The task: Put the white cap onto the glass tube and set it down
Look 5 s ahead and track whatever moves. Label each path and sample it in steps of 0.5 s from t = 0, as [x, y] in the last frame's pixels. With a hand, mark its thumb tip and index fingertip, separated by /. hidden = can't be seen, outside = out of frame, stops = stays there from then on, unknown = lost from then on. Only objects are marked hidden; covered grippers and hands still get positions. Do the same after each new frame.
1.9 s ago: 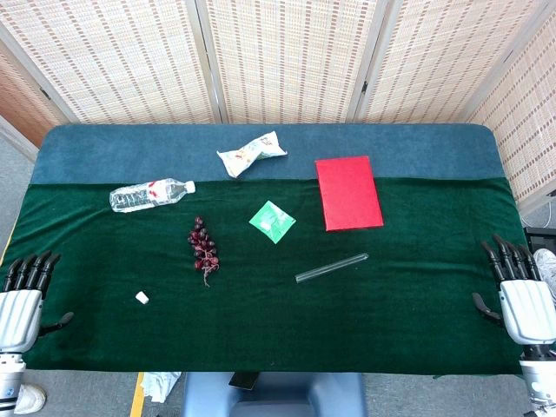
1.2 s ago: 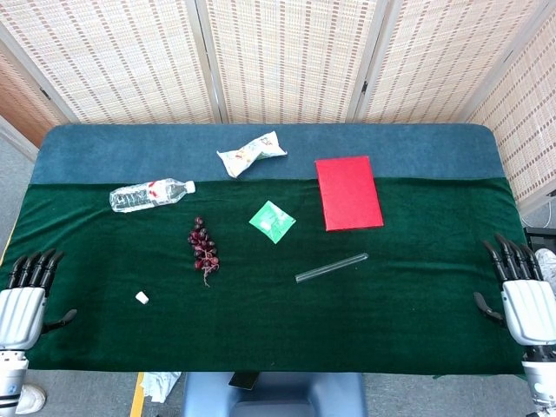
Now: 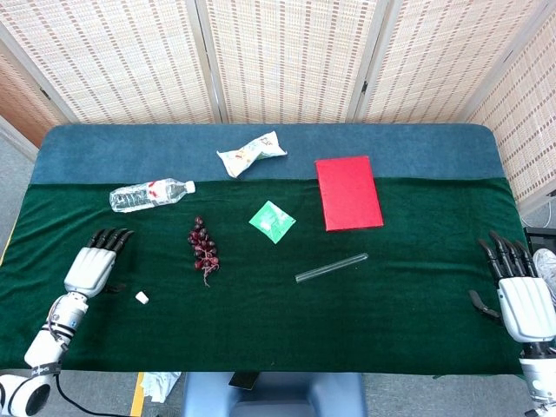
left robot hand: [124, 286]/[133, 231] [135, 291]/[143, 236] [141, 292]/[150, 239] [140, 290]/[149, 236] [141, 294]/[153, 241] [144, 295]/[157, 243] [139, 295]/[150, 240] [138, 300]/[150, 251] [149, 309]/[160, 275] [155, 313]/[162, 293] [148, 311]/[153, 295]
right robot hand: [471, 291]/[479, 240] [471, 294]/[479, 242] [473, 295]/[481, 243] [474, 296]/[484, 244] [475, 296]/[486, 244] [476, 296]/[488, 244] [477, 297]/[489, 245] [476, 298]/[487, 246] [476, 300]/[485, 248] stops

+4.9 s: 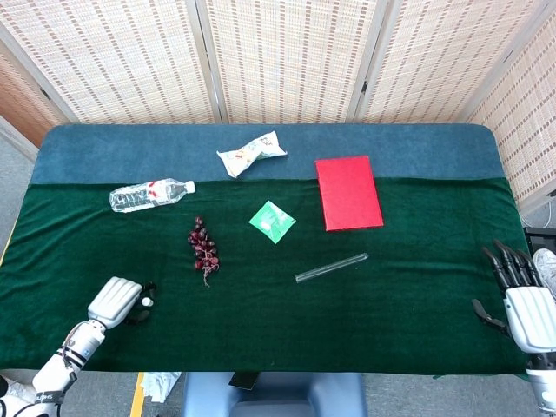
white cap: [147, 301] [147, 301] [147, 301] [146, 293] [143, 290] [141, 291] [140, 292] [138, 293] [137, 293] [137, 293] [136, 288]
left robot hand: [148, 312]/[153, 295] [147, 308]/[151, 295] [146, 308]/[149, 295] [144, 299]/[147, 286] [142, 296]/[144, 283] [140, 296]/[142, 284] [139, 297]/[141, 285] [137, 298]/[139, 286] [136, 298]/[138, 286] [136, 298]/[137, 286] [135, 294]/[137, 281]
right robot hand: [473, 301]/[483, 248] [474, 301]/[484, 248] [475, 301]/[485, 248] [457, 296]/[460, 245] [399, 283]/[390, 241] [349, 278]/[333, 247] [331, 278]/[317, 254] [328, 275]/[317, 257] [333, 272]/[325, 259] stops

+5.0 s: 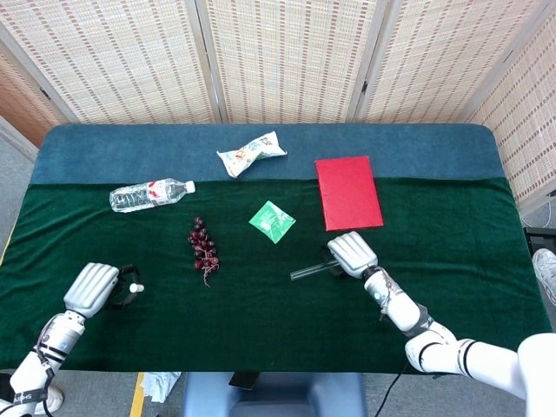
white cap: [136, 288] [156, 275] [175, 265] [190, 269] [201, 273] [203, 275] [204, 275] [204, 276] [205, 277] [217, 281] [241, 289]
glass tube: [328, 266] [301, 269] [278, 272] [263, 273] [251, 274] [248, 275] [245, 275] [243, 275] [243, 275] [255, 275] [277, 278]
left robot hand: [135, 294]/[137, 281] [155, 281]/[155, 268] [174, 271]/[173, 258] [188, 276]/[187, 262] [199, 279]/[199, 266] [201, 281]/[200, 268] [203, 281]/[202, 268] [205, 282]/[204, 269] [205, 283]/[208, 259] [192, 286]/[199, 237] [170, 284]/[170, 228]
right robot hand: [331, 270]/[324, 258] [303, 275]/[299, 262] [278, 278]/[275, 265] [263, 278]/[261, 266] [251, 279]/[249, 267] [247, 280]/[246, 268] [242, 279]/[241, 268] [240, 279]/[238, 268] [241, 280]/[239, 268] [258, 280]/[256, 268] [283, 283]/[280, 271]

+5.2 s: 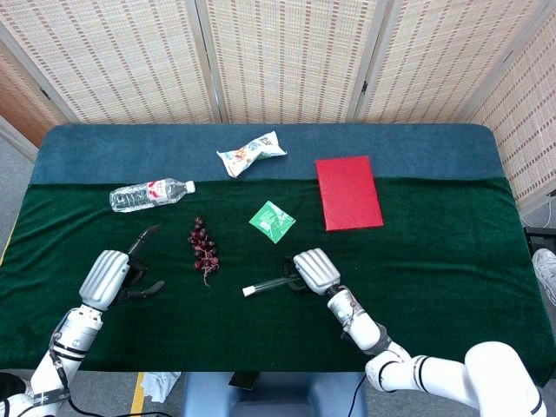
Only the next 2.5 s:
white cap: [248, 291] [262, 305] stops
left robot hand: [162, 282]/[160, 226] [164, 281]/[162, 225] [116, 278]/[110, 232] [82, 288]/[67, 243] [82, 305]/[64, 254] [87, 308]/[69, 254]
right robot hand: [290, 284]/[286, 273] [294, 280]/[284, 260] [353, 259]/[339, 235] [429, 264]/[420, 227] [467, 286]/[467, 244] [462, 288]/[465, 244]

